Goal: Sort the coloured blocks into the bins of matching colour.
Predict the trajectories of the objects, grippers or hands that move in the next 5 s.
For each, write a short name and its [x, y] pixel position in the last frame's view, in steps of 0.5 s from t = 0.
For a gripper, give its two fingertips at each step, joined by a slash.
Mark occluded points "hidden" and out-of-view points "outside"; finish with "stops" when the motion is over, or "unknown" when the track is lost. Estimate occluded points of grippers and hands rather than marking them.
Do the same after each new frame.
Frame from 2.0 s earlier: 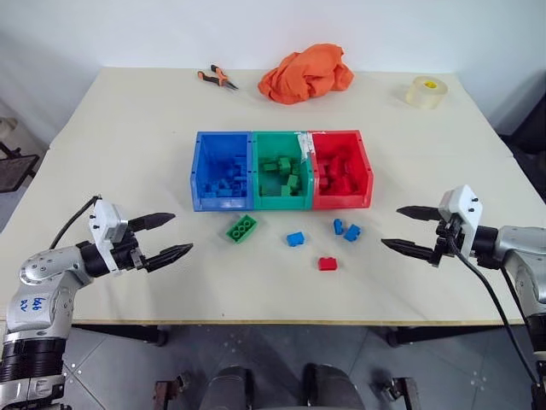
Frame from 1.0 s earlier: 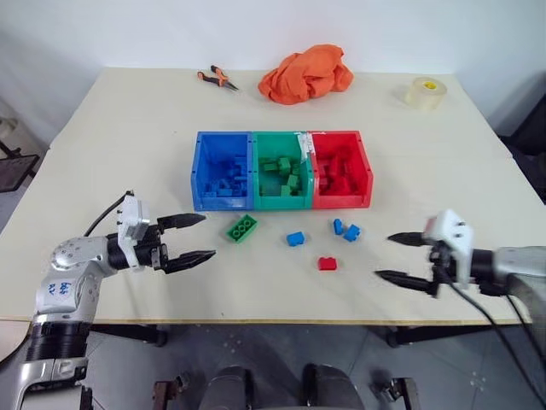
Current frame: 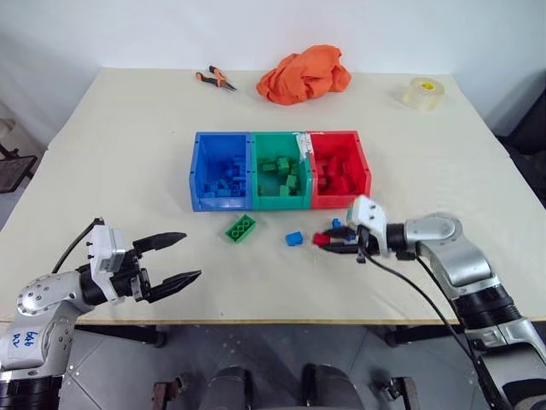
red block: [322, 239] [338, 171] [340, 184] [340, 184] [340, 184] [340, 184] [340, 184] [340, 184] hidden [340, 184] [340, 184]
blue block: [352, 232] [352, 232] [352, 232] [352, 232] [352, 232] [316, 215] [255, 189] [219, 190] [225, 193] stops
left gripper: [188, 235]/[202, 272] [195, 225]/[209, 261] [200, 222]/[212, 257] [200, 220]/[212, 255] [196, 231]/[209, 267] [197, 228]/[212, 263] [201, 219]/[217, 255] [205, 213]/[222, 247] [212, 209]/[228, 243] [216, 209]/[231, 245] [211, 213]/[226, 249]
right gripper: [322, 233]/[319, 247] [343, 156]/[331, 173] [370, 208]/[358, 243] [381, 225]/[367, 255] [353, 222]/[343, 242] [313, 207]/[303, 221] [257, 177]/[242, 193] [241, 158]/[221, 184] [306, 190]/[291, 224] [338, 215]/[319, 238] [339, 216]/[325, 230]

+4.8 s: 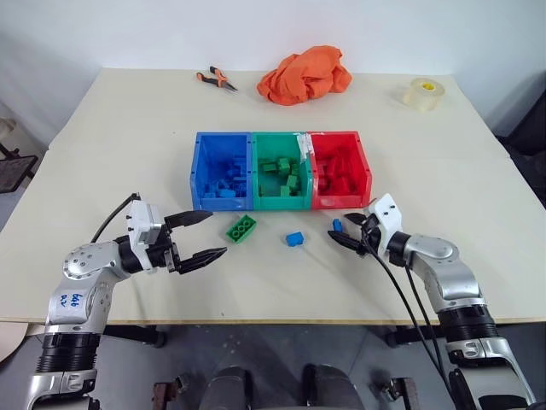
narrow blue block: [338, 226] [322, 217] [262, 198] [218, 185] [220, 185] [222, 184] [223, 184] [218, 185] hidden hidden hidden
blue block: [294, 239] [294, 239] [294, 239] [294, 239] [294, 240] [294, 241] [289, 240] [243, 178] [220, 174] [217, 183] [220, 182]
left gripper: [213, 213]/[228, 249] [208, 215]/[223, 249] [204, 216]/[221, 251] [200, 218]/[219, 252] [198, 222]/[215, 258] [195, 227]/[212, 263] [193, 231]/[209, 268] [198, 226]/[215, 262] [199, 222]/[218, 257] [174, 233]/[195, 266] [173, 236]/[197, 263]
right gripper: [344, 215]/[327, 231] [326, 217]/[319, 225] [273, 187]/[260, 199] [238, 147]/[220, 174] [256, 179]/[243, 203] [273, 211]/[266, 232] [284, 233]/[281, 247] [243, 172]/[233, 185] [228, 138]/[211, 163] [294, 184]/[289, 220] [338, 214]/[338, 251]

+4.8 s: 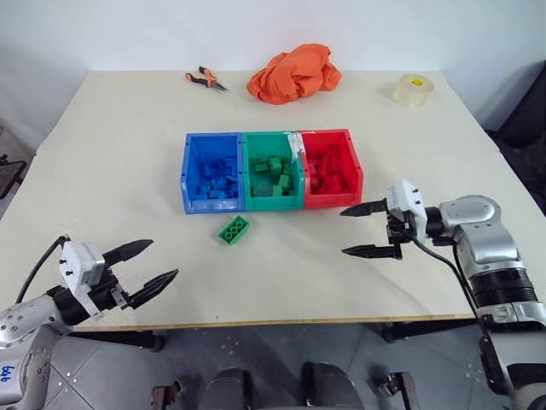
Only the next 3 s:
red block: [332, 184] [337, 184] [340, 184] [343, 185] [347, 185] [344, 185] [340, 184]
blue block: [217, 183] [223, 182] [229, 181] [232, 181] [236, 180] hidden [229, 181]
long green block: [233, 231] [238, 229] [242, 228] [254, 224] [272, 198] [271, 169] [267, 168]
left gripper: [154, 241]/[178, 270] [196, 230]/[219, 255] [232, 221]/[253, 242] [251, 215]/[268, 231] [275, 187]/[294, 199] [272, 166]/[293, 185] [251, 188]/[271, 221]
right gripper: [340, 214]/[341, 251] [336, 214]/[334, 251] [333, 213]/[328, 249] [338, 209]/[330, 245] [354, 202]/[340, 236] [376, 190]/[357, 223] [383, 184]/[364, 217]

